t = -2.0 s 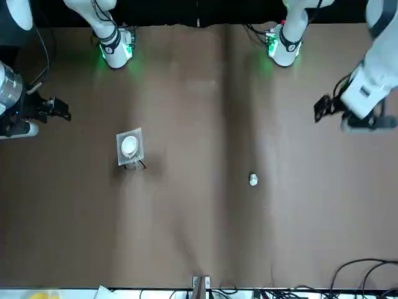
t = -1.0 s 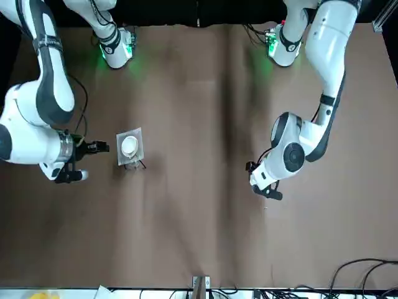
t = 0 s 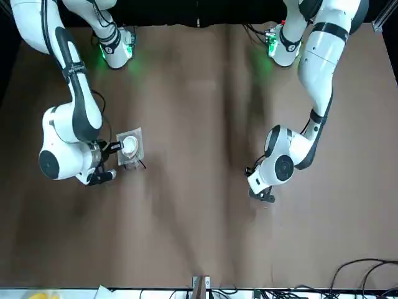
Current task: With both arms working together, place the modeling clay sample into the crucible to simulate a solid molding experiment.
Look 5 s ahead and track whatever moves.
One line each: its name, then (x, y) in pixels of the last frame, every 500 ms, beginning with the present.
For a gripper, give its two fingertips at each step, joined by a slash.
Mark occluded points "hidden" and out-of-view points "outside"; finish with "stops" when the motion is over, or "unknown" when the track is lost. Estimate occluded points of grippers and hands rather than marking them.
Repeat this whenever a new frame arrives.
white ceramic crucible: (129, 145) (129, 145) (129, 145) (129, 145) (132, 144) (139, 143) (152, 138) (164, 136) (171, 132) (176, 128) (173, 130)
white modeling clay lump: hidden hidden hidden (222, 169) (206, 153) (194, 140) (186, 132) (182, 128) (179, 127) (176, 127) (173, 130)
left gripper: (124, 148)/(122, 143) (125, 148)/(123, 143) (125, 148)/(124, 144) (126, 148)/(125, 144) (127, 147)/(126, 145) (134, 146)/(133, 143) (147, 140)/(147, 137) (160, 137)/(160, 134) (168, 133)/(167, 130) (172, 129)/(171, 126) (169, 131)/(169, 128)
right gripper: (255, 183)/(251, 177) (245, 180)/(241, 174) (234, 176)/(231, 170) (223, 171)/(220, 166) (207, 155)/(204, 150) (196, 142)/(193, 137) (188, 134)/(184, 128) (184, 130)/(180, 124) (180, 129)/(177, 123) (177, 129)/(174, 123) (179, 133)/(175, 126)

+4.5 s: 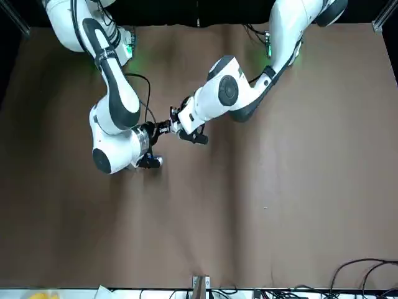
white ceramic crucible: (176, 128) (174, 130) (169, 132) (146, 145) (132, 151) (127, 150) stops
white modeling clay lump: (176, 126) (174, 130) (168, 132) (145, 145) (132, 151) (127, 150) stops
left gripper: (172, 129)/(172, 126) (169, 131)/(169, 128) (165, 133)/(164, 130) (141, 146)/(141, 143) (128, 152)/(127, 149) (123, 152)/(122, 149) (121, 151)/(121, 148) (123, 151)/(122, 147) (124, 151)/(123, 147) (123, 154)/(122, 149) (107, 155)/(106, 150)
right gripper: (177, 128)/(174, 123) (178, 132)/(173, 125) (195, 140)/(190, 135) (251, 156)/(247, 152) (298, 148)/(296, 144) (324, 120)/(323, 115) (330, 103)/(329, 98) (328, 102)/(326, 97) (325, 102)/(324, 97) (317, 97)/(316, 92) (309, 91)/(308, 87)

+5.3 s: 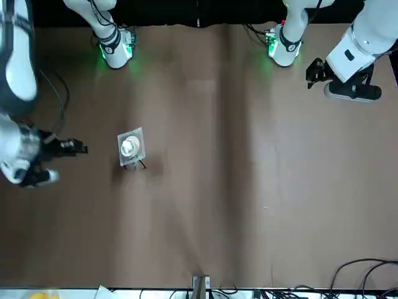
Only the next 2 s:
left gripper: (88, 153)/(88, 148) (75, 136)/(75, 132) (74, 122)/(75, 117) (69, 120)/(70, 115) (65, 119)/(66, 114)

